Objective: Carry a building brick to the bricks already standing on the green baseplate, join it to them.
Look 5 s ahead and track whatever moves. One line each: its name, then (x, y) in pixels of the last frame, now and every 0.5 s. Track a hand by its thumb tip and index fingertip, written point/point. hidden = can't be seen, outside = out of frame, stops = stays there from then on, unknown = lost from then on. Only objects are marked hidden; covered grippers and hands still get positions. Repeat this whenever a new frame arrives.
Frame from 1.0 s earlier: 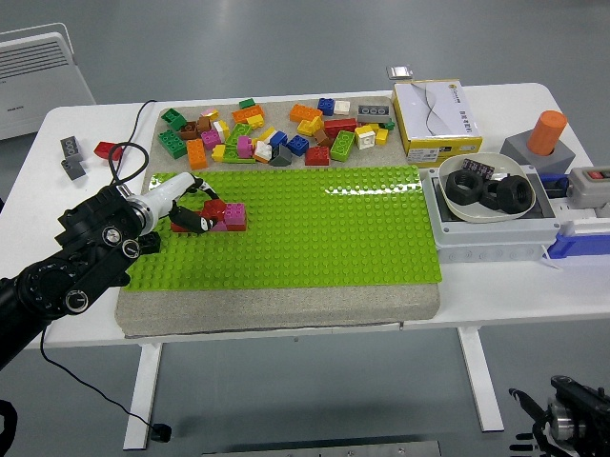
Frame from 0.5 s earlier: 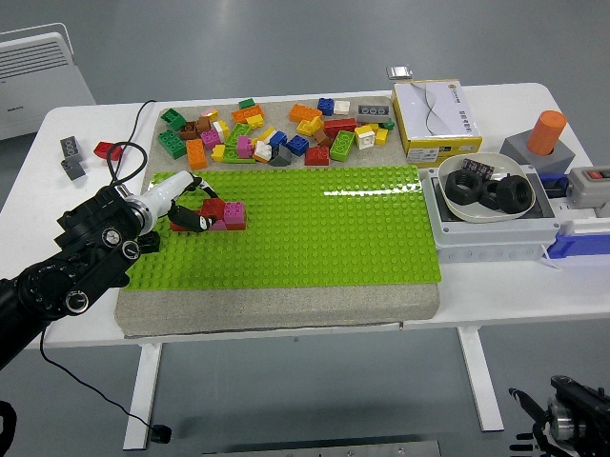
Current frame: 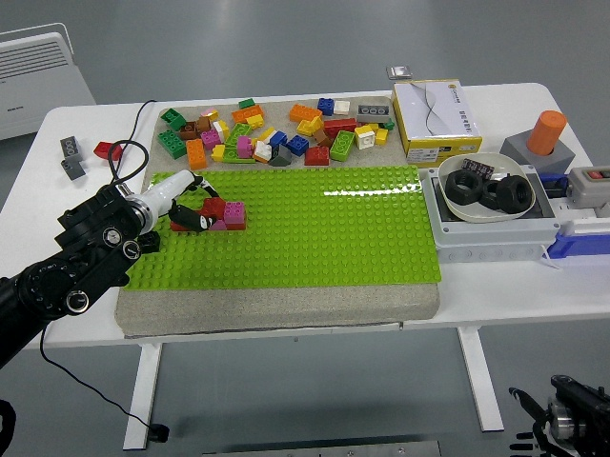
left robot hand: (216, 219)/(218, 198) (216, 220)/(218, 199) (216, 219)/(218, 198) (214, 218)/(220, 196) (213, 221)/(219, 197) (216, 221)/(223, 199) (216, 223)/(223, 201) (216, 222)/(225, 201) (214, 217)/(223, 183) (230, 234)/(225, 193) (226, 239)/(217, 201)
right robot hand: (509, 388)/(516, 436) (509, 388)/(516, 435) (509, 387)/(516, 435) (509, 387)/(516, 434) (509, 387)/(516, 434) (510, 388)/(517, 436) (512, 389)/(518, 437) (512, 390)/(518, 438) (512, 396)/(519, 444) stops

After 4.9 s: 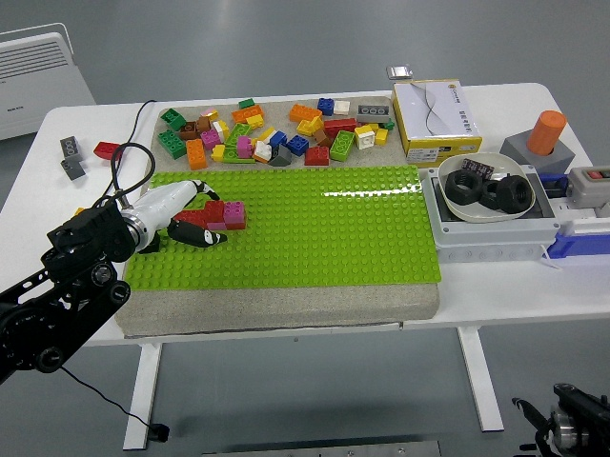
left robot hand: (227, 238)/(218, 200) (223, 242)/(213, 204) (226, 243)/(217, 204) (225, 246)/(216, 208) (226, 247)/(217, 208) (227, 242)/(218, 202) (224, 227)/(213, 186) (199, 223)/(190, 187) (173, 228)/(164, 197) (166, 227)/(157, 197) (161, 227)/(153, 199)
right robot hand: (512, 400)/(519, 447) (512, 398)/(519, 446) (511, 397)/(518, 445) (511, 398)/(518, 446) (511, 398)/(518, 447) (510, 395)/(516, 443) (507, 390)/(514, 436) (501, 391)/(510, 437) (500, 398)/(511, 446) (503, 411)/(515, 455) (507, 416)/(518, 455)

